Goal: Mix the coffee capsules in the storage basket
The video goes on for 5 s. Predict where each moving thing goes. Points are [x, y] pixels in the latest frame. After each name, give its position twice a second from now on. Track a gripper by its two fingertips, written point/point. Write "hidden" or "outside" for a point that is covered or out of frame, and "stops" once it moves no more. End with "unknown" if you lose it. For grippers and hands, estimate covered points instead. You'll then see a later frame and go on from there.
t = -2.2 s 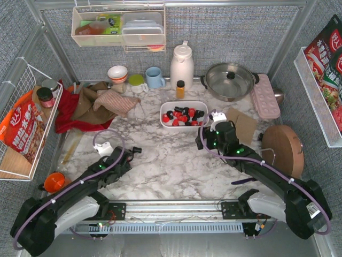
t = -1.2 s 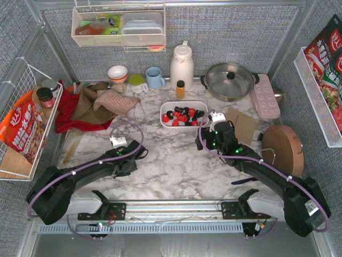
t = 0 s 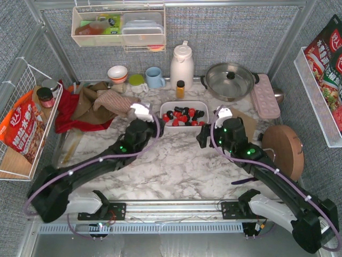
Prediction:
robot's left gripper: [157, 121]/[165, 121] [178, 97]/[186, 99] [174, 101]/[182, 102] [161, 104]/[176, 103] [137, 138]/[152, 135] [122, 161]/[135, 156] [119, 162]/[133, 157] [124, 160]/[138, 156] [123, 160]/[134, 156] [121, 140]/[136, 144] [121, 161]/[128, 171]
robot's right gripper: [197, 137]/[212, 133] [209, 141]/[225, 138] [207, 138]/[222, 136] [206, 137]/[223, 135] [201, 140]/[216, 137] [196, 141]/[211, 139] stops

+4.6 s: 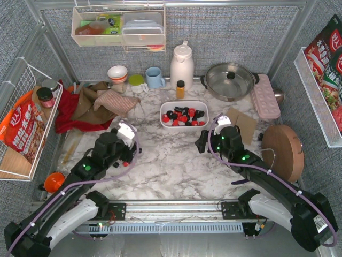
red coffee capsule: [127, 163] hidden hidden [130, 160] hidden hidden [136, 158] [140, 150] [160, 140] hidden hidden
robot's left gripper: [122, 140]/[136, 149] [123, 163]/[129, 172] [124, 163]/[128, 169] [124, 155]/[129, 161] [126, 157]/[130, 164] [129, 155]/[133, 162] [131, 157]/[134, 163] [135, 150]/[138, 155] [156, 139]/[160, 145] [174, 133]/[177, 139] [178, 136]/[181, 142]
robot's right gripper: [196, 142]/[210, 139] [196, 142]/[210, 139] [196, 142]/[210, 139] [196, 142]/[210, 139] [196, 143]/[210, 140] [195, 143]/[210, 140] [195, 143]/[209, 140] [195, 142]/[209, 139] [184, 136]/[196, 132] [174, 144]/[185, 136] [177, 143]/[188, 135]

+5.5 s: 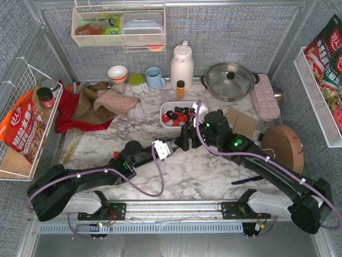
robot's left gripper: [180, 138]/[183, 144] [177, 136]/[182, 145] [154, 130]/[170, 143] [116, 150]/[132, 143] [105, 167]/[118, 155] [106, 168]/[118, 158] [111, 165]/[118, 159] [111, 166]/[117, 160] [112, 165]/[116, 160] [121, 146]/[127, 143] [149, 143]/[154, 145]
robot's right gripper: [175, 142]/[186, 136] [175, 142]/[180, 138] [186, 126]/[192, 124] [186, 108]/[200, 106] [187, 127]/[202, 123] [189, 135]/[204, 131] [189, 136]/[204, 131] [189, 136]/[203, 132] [189, 136]/[203, 132] [187, 134]/[202, 129] [181, 130]/[195, 125]

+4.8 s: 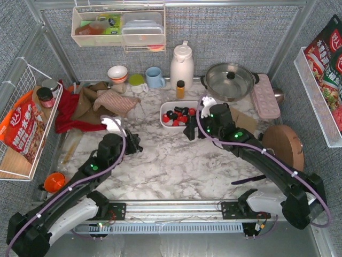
black coffee capsule: hidden [159, 145] [170, 146] [172, 147] [173, 147] hidden hidden [190, 119] hidden hidden [190, 119]
robot's left gripper: [134, 138]/[140, 138] [161, 145]/[165, 149] [170, 143]/[174, 149] [174, 143]/[178, 149] [173, 142]/[179, 150] [166, 139]/[179, 156] [135, 137]/[153, 137] [109, 157]/[124, 147] [109, 160]/[122, 150] [109, 161]/[119, 153] [109, 157]/[119, 148]
robot's right gripper: [184, 131]/[198, 126] [174, 135]/[186, 128] [168, 145]/[178, 138] [168, 149]/[177, 143] [170, 148]/[175, 145] [173, 145]/[178, 142] [188, 124]/[194, 121] [184, 108]/[198, 105] [182, 120]/[197, 116] [148, 142]/[153, 133] [136, 149]/[139, 143]

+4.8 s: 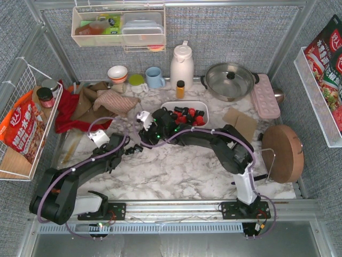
black coffee capsule: [138, 148] hidden hidden hidden hidden hidden hidden [184, 111] stops
red coffee capsule: hidden [120, 156] hidden hidden [120, 157] [121, 157] [129, 133] [164, 103] [175, 110] stops
robot's left gripper: [108, 159]/[118, 150] [111, 157]/[121, 147] [114, 161]/[123, 150] [113, 161]/[122, 151] [112, 160]/[120, 152] [114, 159]/[119, 154] [117, 139]/[123, 134] [158, 97]/[164, 94] [151, 111]/[166, 108] [130, 150]/[145, 152] [123, 147]/[136, 148]
robot's right gripper: [140, 144]/[144, 137] [135, 151]/[138, 146] [140, 142]/[142, 138] [178, 115]/[182, 113] [181, 116]/[189, 112] [181, 117]/[189, 113] [184, 117]/[193, 113] [194, 122]/[204, 118] [190, 123]/[200, 119] [188, 127]/[198, 122] [193, 132]/[205, 126]

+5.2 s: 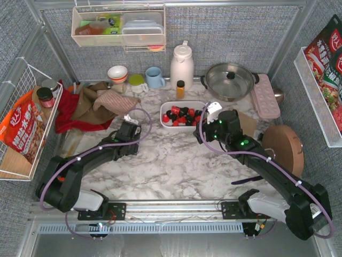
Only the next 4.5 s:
black coffee capsule: hidden hidden [127, 153] [127, 153] hidden [127, 153] hidden hidden [167, 122] [168, 122]
robot's left gripper: [123, 148]/[135, 149] [125, 150]/[135, 150] [120, 149]/[135, 149] [122, 143]/[136, 149] [121, 155]/[131, 160] [125, 156]/[130, 158] [144, 114]/[149, 116] [166, 108]/[175, 112] [138, 112]/[155, 115] [90, 141]/[109, 136]
robot's right gripper: [194, 132]/[205, 126] [195, 134]/[206, 128] [194, 135]/[205, 128] [193, 135]/[204, 128] [193, 136]/[204, 129] [192, 137]/[203, 130] [195, 136]/[207, 129] [206, 131]/[221, 128] [223, 137]/[242, 139] [226, 129]/[243, 131]

